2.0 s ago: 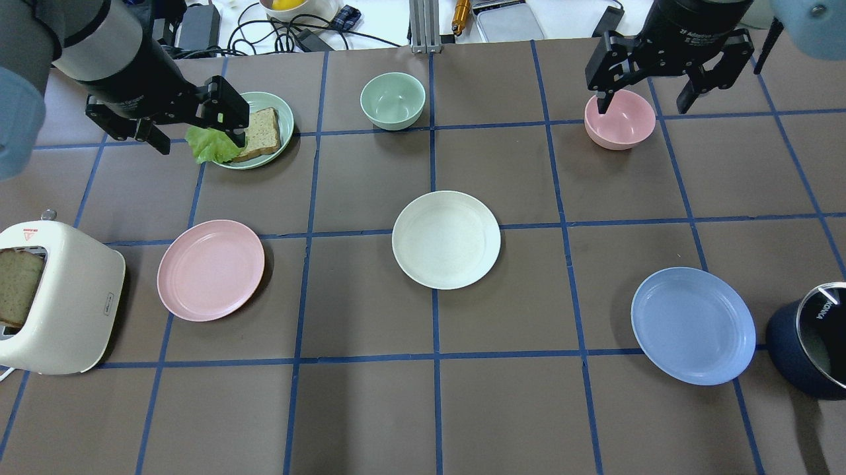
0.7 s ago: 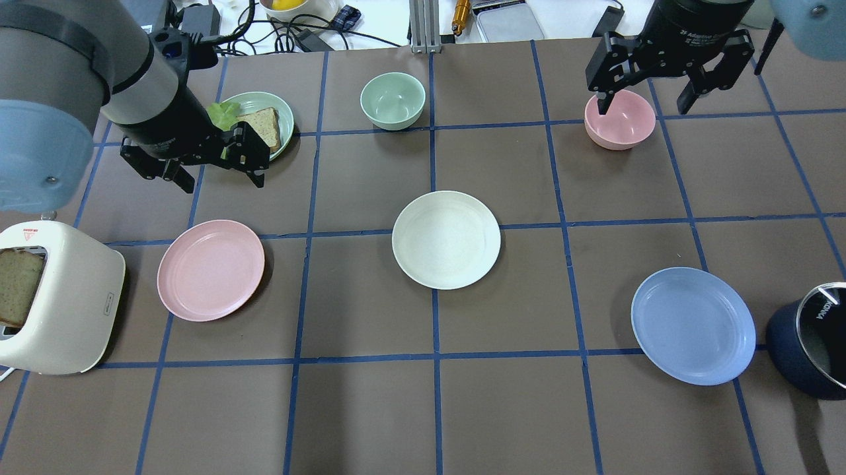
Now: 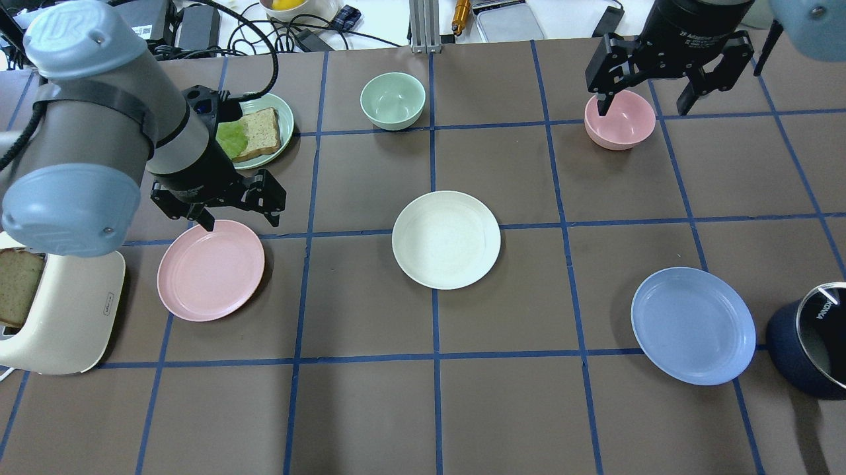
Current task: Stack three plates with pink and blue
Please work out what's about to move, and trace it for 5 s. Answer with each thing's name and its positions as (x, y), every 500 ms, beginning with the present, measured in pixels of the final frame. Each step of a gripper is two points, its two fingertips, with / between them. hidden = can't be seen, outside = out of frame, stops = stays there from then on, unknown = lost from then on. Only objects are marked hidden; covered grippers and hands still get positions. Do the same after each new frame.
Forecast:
pink plate: (210, 270) (210, 270) (210, 270) (210, 270) (210, 270) (210, 270) (210, 270) (210, 269) (219, 257) (274, 216) (333, 211)
robot's left gripper: (218, 230)/(276, 226) (216, 247)/(272, 246) (228, 254)/(278, 252) (235, 256)/(279, 255) (237, 257)/(278, 259) (244, 267)/(280, 269) (251, 270)/(272, 272) (260, 271)/(261, 271) (264, 254)/(266, 254) (319, 221)/(321, 222) (381, 229)/(383, 230)

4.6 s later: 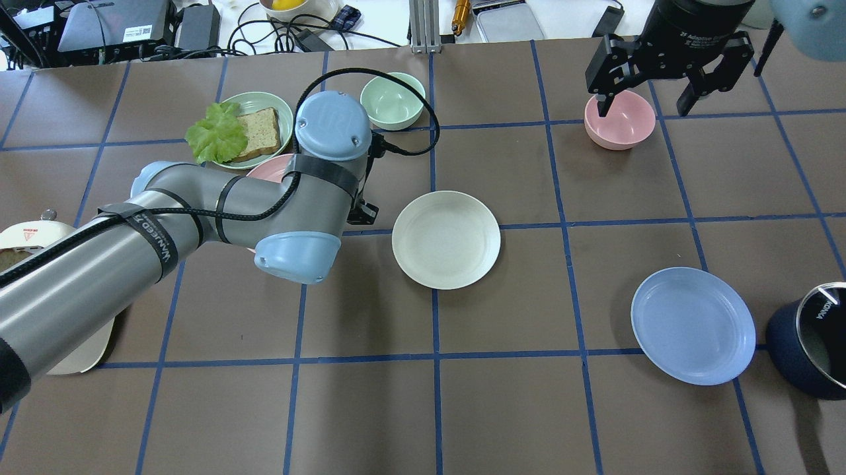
pink plate: (290, 205) (349, 213) (407, 222) (434, 228) (449, 231) (448, 232) stops
robot's left gripper: (337, 218)/(339, 218) (395, 236)/(397, 237) (452, 248)/(453, 249) (480, 259)/(481, 261) (486, 258)/(488, 260) (477, 260)/(479, 262) (478, 261)/(480, 262) (478, 261)/(480, 262) (471, 244)/(497, 268) (463, 214)/(503, 251) (401, 155)/(449, 190)
robot's right gripper: (604, 111)/(677, 110) (604, 111)/(678, 111) (606, 111)/(679, 110) (607, 108)/(680, 107) (606, 106)/(679, 104) (607, 105)/(681, 104) (609, 104)/(683, 103) (611, 104)/(685, 104) (619, 102)/(693, 100) (683, 111)/(754, 105) (726, 183)/(786, 173)

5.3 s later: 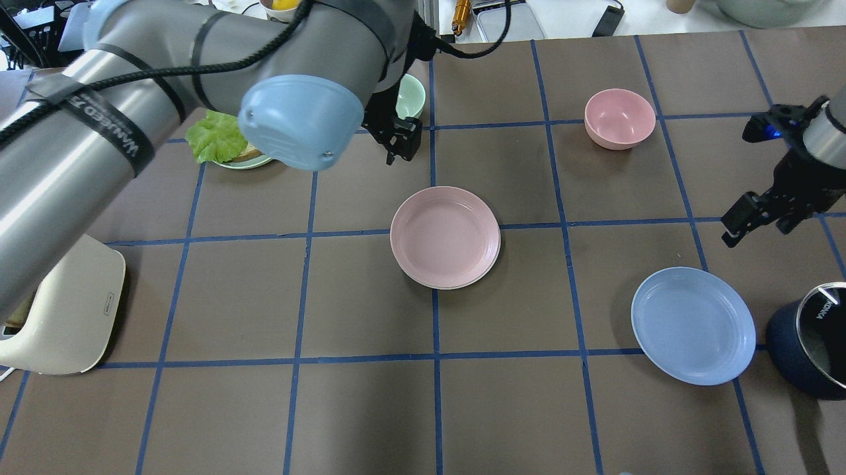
blue plate: (693, 326) (693, 326) (693, 326) (687, 322) (652, 302) (577, 260) (489, 233) (441, 239) stops
robot's left gripper: (333, 127)/(387, 157) (249, 122)/(311, 138) (204, 125)/(267, 130) (203, 152)/(264, 159) (176, 157)/(241, 169) (174, 162)/(240, 171) (168, 167)/(238, 166) (164, 163)/(235, 162) stops
robot's right gripper: (729, 242)/(780, 230) (718, 286)/(763, 274) (717, 306)/(753, 296) (729, 307)/(733, 306) (716, 286)/(719, 286) (658, 244)/(660, 244) (541, 225)/(543, 225) (494, 231)/(496, 231) (495, 224)/(507, 224) (507, 172)/(559, 169) (595, 138)/(665, 131)

